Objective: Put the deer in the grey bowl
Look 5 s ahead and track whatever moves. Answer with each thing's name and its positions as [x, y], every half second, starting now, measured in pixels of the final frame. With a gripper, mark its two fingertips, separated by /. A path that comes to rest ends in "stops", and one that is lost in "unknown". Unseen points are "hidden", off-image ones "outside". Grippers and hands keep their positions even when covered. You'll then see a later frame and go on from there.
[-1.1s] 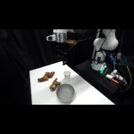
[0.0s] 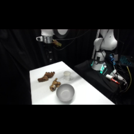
brown plush deer: [46, 77] [46, 77] [46, 77] [46, 77] [46, 77] [46, 77] [43, 76] [40, 72] [42, 73] [47, 78] [53, 84]
black robot gripper: [47, 59]/[51, 62] [43, 63]/[46, 66] [44, 68]/[47, 72] [46, 72]/[49, 76] [48, 75]/[50, 78] [48, 76]/[49, 77] [46, 74]/[47, 75] [44, 69]/[46, 71] [47, 69]/[49, 70] [53, 72]/[55, 74] [57, 77]/[60, 79]

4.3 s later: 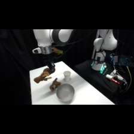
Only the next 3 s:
brown plush deer: [44, 75] [51, 81] [57, 87] [62, 92] [64, 93] [64, 93] [64, 92]
black robot gripper: [51, 70]/[53, 72] [55, 75]/[58, 77] [60, 80]/[63, 82] [64, 85]/[67, 87] [62, 85]/[69, 89] [59, 79]/[68, 83] [57, 73]/[65, 77]

